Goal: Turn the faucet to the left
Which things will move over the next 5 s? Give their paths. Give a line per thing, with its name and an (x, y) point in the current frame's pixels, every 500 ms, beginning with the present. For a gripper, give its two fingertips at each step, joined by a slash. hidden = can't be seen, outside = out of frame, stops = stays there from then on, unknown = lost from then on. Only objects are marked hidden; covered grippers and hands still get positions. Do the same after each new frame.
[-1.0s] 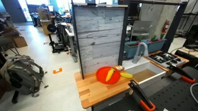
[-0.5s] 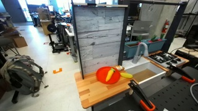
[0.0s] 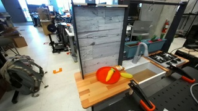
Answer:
black robot gripper: outside outside outside (158, 18)/(167, 20) (153, 31)/(162, 33) (148, 40)/(156, 41) (143, 46)/(151, 47) (144, 49)/(148, 49) (144, 50)/(147, 50) (139, 48)/(141, 49) (128, 44)/(131, 47)

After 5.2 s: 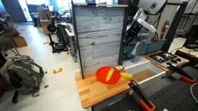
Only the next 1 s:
black robot gripper: (124, 42)/(126, 46) (125, 43)/(131, 46) (136, 47)/(144, 49)

